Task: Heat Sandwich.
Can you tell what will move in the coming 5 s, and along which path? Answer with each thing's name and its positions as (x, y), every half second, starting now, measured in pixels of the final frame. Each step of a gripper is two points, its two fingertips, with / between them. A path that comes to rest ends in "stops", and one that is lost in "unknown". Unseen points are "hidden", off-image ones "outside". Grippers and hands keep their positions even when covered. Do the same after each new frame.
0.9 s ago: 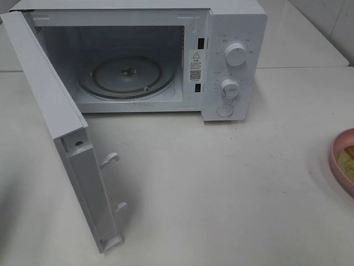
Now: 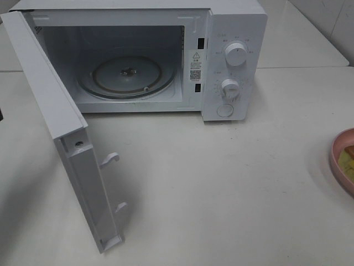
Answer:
white microwave door: (59, 121) (79, 108) (99, 96) (111, 86) (113, 78) (114, 72) (114, 69) stops
black robot gripper: outside outside (100, 89)/(117, 121) (120, 77)/(140, 106) (144, 62)/(166, 85) (159, 57)/(183, 76) (169, 58)/(193, 76) (177, 60)/(200, 78) (168, 58)/(191, 74) (157, 65)/(179, 79) (161, 92)/(181, 107)

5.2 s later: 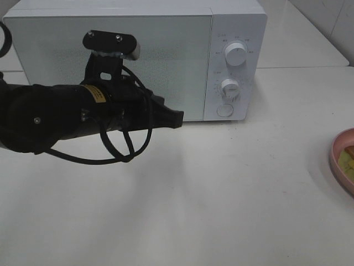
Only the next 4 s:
black robot gripper: (163, 103)/(182, 119) (170, 131)/(179, 151) (150, 126)/(161, 154) (64, 107)/(78, 146) outside outside outside outside outside

